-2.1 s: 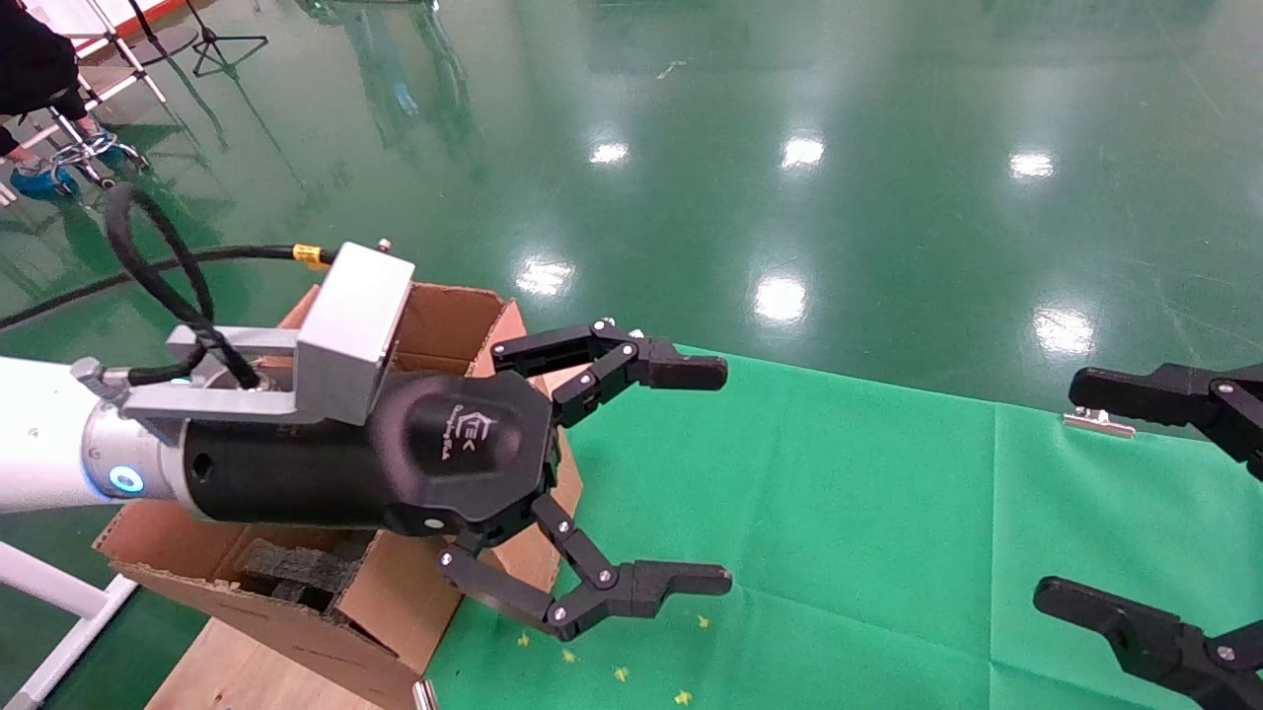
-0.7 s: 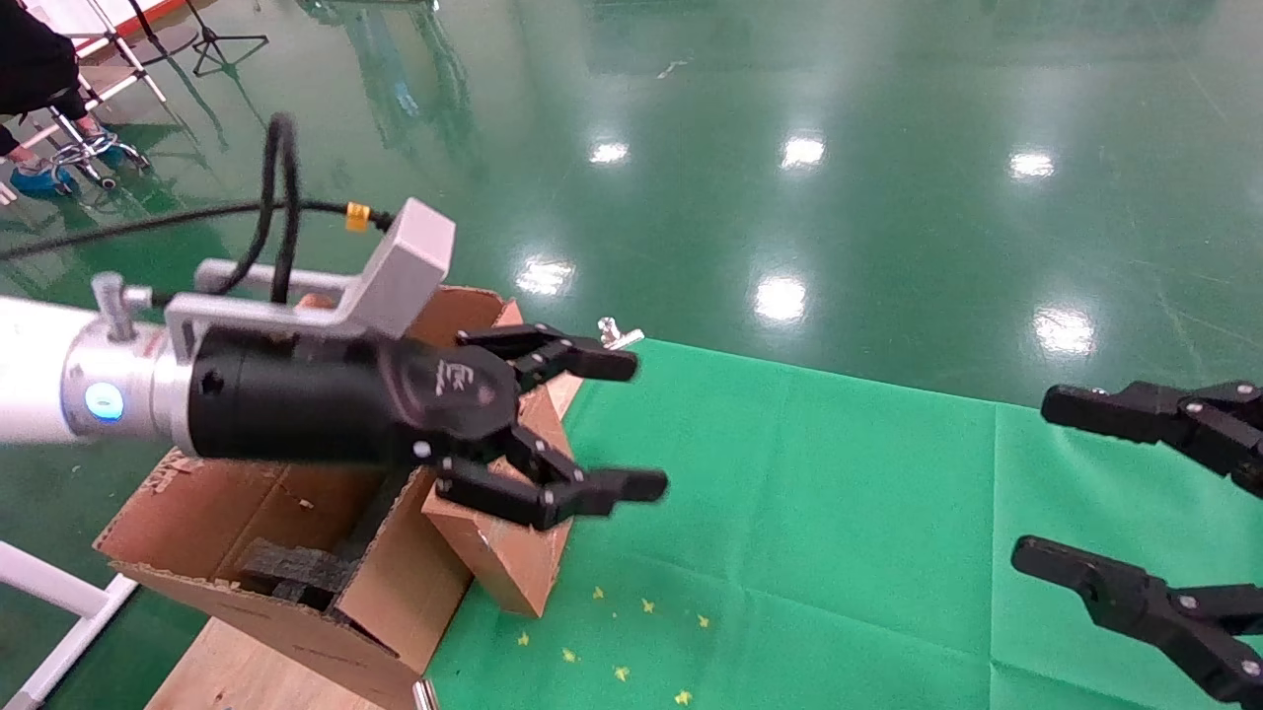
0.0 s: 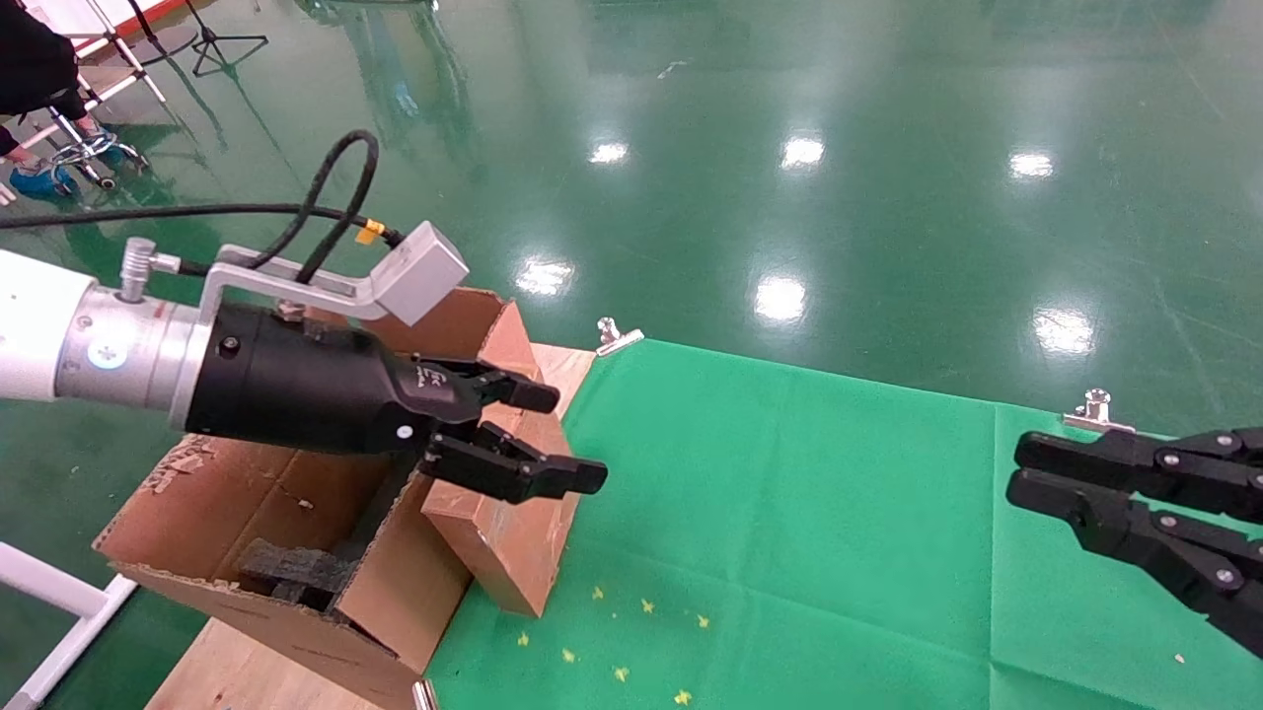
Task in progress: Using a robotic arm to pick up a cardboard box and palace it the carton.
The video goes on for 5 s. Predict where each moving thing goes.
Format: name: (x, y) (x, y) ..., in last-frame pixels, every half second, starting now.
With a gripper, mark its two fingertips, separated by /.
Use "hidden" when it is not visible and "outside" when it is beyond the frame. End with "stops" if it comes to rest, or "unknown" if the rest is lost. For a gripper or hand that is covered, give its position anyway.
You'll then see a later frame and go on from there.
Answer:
small cardboard box: (505, 489) (505, 489) (505, 489) (505, 489) (505, 489) (505, 489) (514, 466) (495, 433) (367, 362) (239, 290) (252, 348)
robot's left gripper: (570, 481)/(543, 412) (543, 455)/(498, 408) (509, 466)/(454, 428) (514, 496)/(459, 458) (519, 503)/(464, 466) (518, 502)/(469, 470) (511, 496)/(483, 477) (497, 359)/(483, 353) (321, 175)/(307, 173) (222, 288)/(209, 285) (221, 369)/(208, 365)
robot's right gripper: (1197, 563)/(1207, 510) (1197, 541)/(1200, 529) (1197, 540)/(1199, 530) (1197, 540)/(1199, 530) (1197, 541)/(1200, 528) (1197, 564)/(1209, 509) (1213, 618)/(1239, 475) (1240, 663)/outside (1248, 673)/outside stops

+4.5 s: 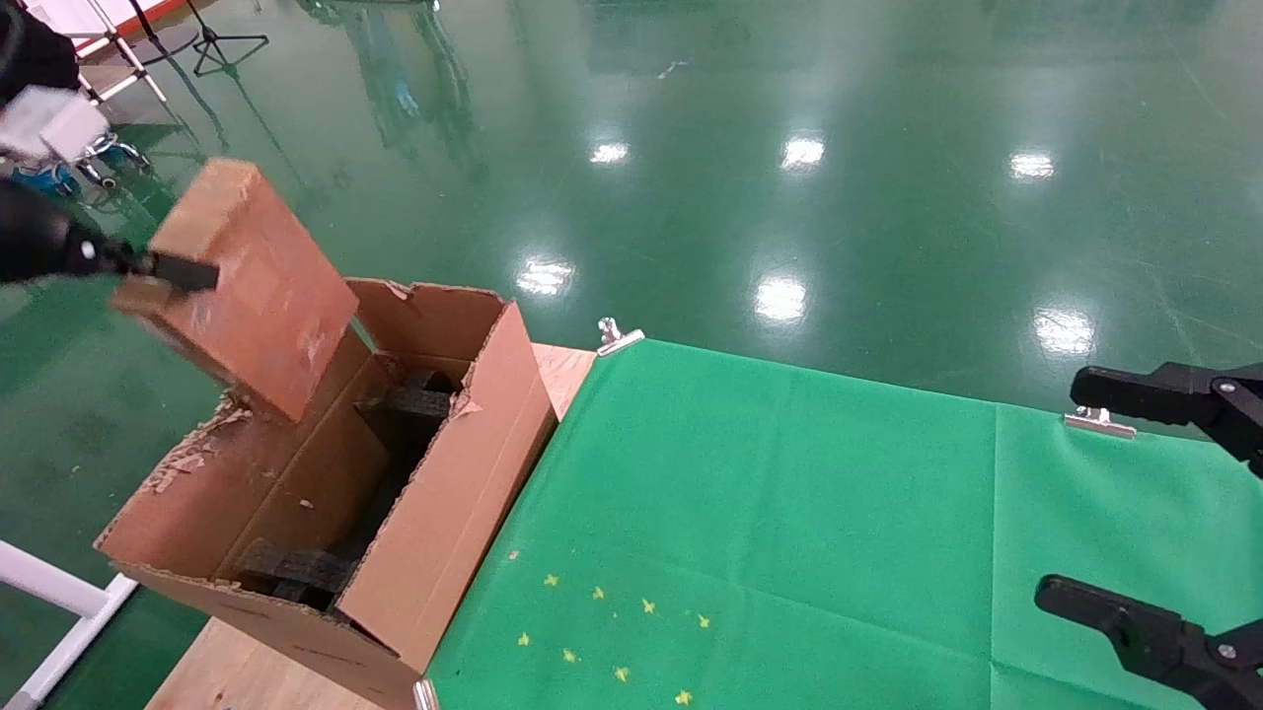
small cardboard box: (239, 290) (252, 348) (265, 405) (281, 450) (296, 468) (306, 478) (308, 479) (309, 481) (331, 499) (358, 520) (363, 525)
robot's left gripper: (222, 288)/(209, 285) (221, 369)/(208, 365) (219, 419)/(208, 415) (247, 447)/(236, 443) (277, 481)/(267, 477) (292, 493)/(282, 490) (293, 484)/(283, 480) (297, 490)/(286, 487) (299, 493)/(279, 487) (311, 471)/(270, 460) (362, 352)/(309, 356)

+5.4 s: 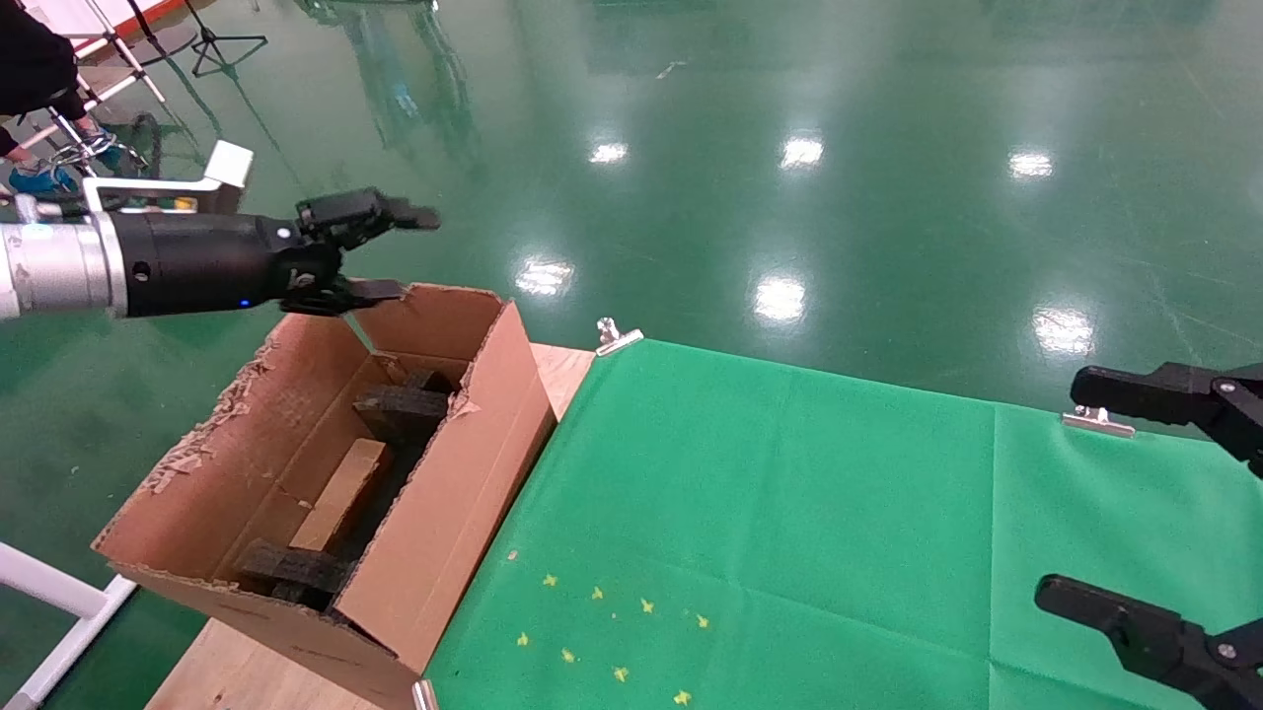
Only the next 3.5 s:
robot's left gripper: (421, 256)/(388, 297) (456, 240)/(428, 282) (532, 259)/(502, 269) (601, 313)/(577, 278) (658, 425)/(648, 324) (694, 601)/(704, 420) (694, 611)/(706, 425) (693, 598)/(704, 418)

